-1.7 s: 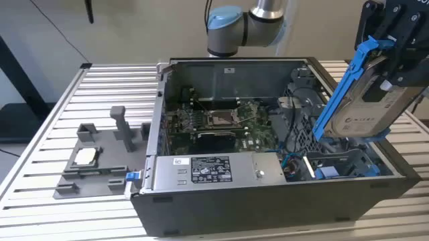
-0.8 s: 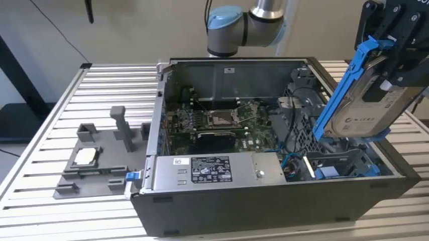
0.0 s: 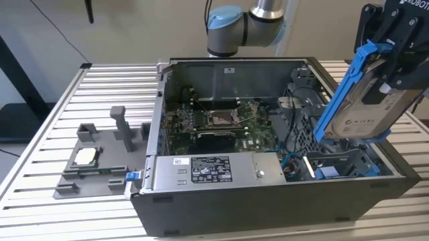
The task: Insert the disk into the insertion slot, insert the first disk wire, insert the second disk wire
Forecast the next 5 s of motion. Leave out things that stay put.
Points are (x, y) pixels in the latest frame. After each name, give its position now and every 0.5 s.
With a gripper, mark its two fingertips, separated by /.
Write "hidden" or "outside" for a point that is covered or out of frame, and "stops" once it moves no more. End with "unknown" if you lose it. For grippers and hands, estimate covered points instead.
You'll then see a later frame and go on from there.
hard disk in blue caddy: (372, 98) (371, 100) (370, 102) (368, 104) (367, 105) (366, 107) (365, 110) (364, 114) (363, 117) (362, 120) (361, 123)
gripper: (365, 91)/(375, 102) (363, 94)/(373, 105) (362, 97)/(371, 107) (361, 98)/(370, 109) (361, 98)/(370, 109) (360, 100)/(369, 110) (358, 103)/(367, 114) (358, 106)/(367, 117) (357, 110)/(367, 120) (356, 113)/(365, 123) (355, 116)/(364, 126)

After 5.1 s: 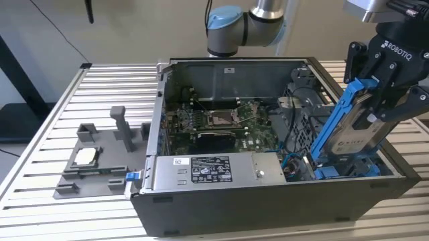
hard disk in blue caddy: (361, 124) (360, 126) (359, 128) (358, 130) (358, 131) (356, 133) (354, 135) (351, 137) (350, 139) stops
gripper: (354, 116)/(363, 127) (353, 119)/(361, 130) (352, 121)/(361, 131) (352, 122)/(361, 133) (351, 124)/(360, 135) (350, 127)/(358, 138) (347, 129)/(355, 140) (344, 131)/(352, 141) (341, 132)/(349, 142) stops

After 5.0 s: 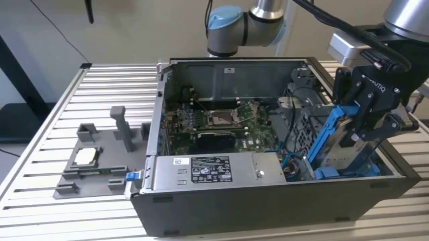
hard disk in blue caddy: (349, 141) (343, 150) (337, 159) (331, 168) (324, 176) stops
gripper: (341, 132)/(348, 143) (339, 129)/(351, 146) (342, 123)/(355, 140) (345, 118)/(359, 135) (345, 117)/(358, 133) (346, 114)/(359, 130) (345, 111)/(357, 126) (344, 109)/(356, 124) (342, 111)/(354, 125) stops

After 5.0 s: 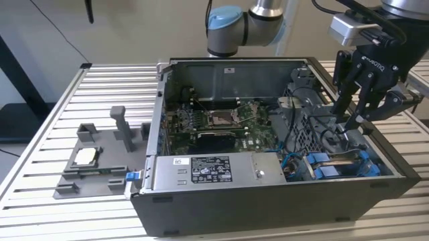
gripper: (341, 113)/(354, 127) (339, 112)/(352, 127) (339, 112)/(351, 127) (339, 112)/(351, 127) (341, 112)/(353, 127) (341, 111)/(354, 126) (343, 113)/(352, 124) (344, 115)/(350, 122) (346, 117)/(349, 121) (346, 119)/(349, 123) (347, 123)/(350, 127)

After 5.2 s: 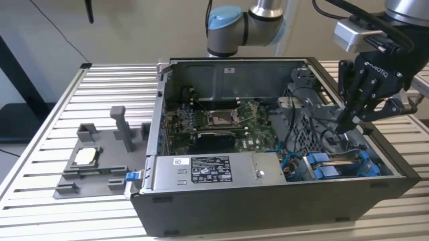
gripper: (347, 124)/(350, 128) (347, 127)/(350, 131) (347, 127)/(350, 131) (347, 130)/(350, 134) (350, 135)/(353, 139) (352, 139)/(355, 143) (354, 143)/(357, 147) (353, 146)/(356, 150) stops

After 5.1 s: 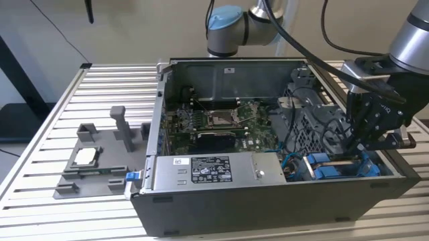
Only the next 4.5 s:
gripper: (352, 148)/(355, 152) (352, 149)/(354, 153) (350, 151)/(353, 155) (350, 151)/(353, 155) (349, 150)/(353, 157) (353, 142)/(360, 152) (358, 134)/(366, 145) stops

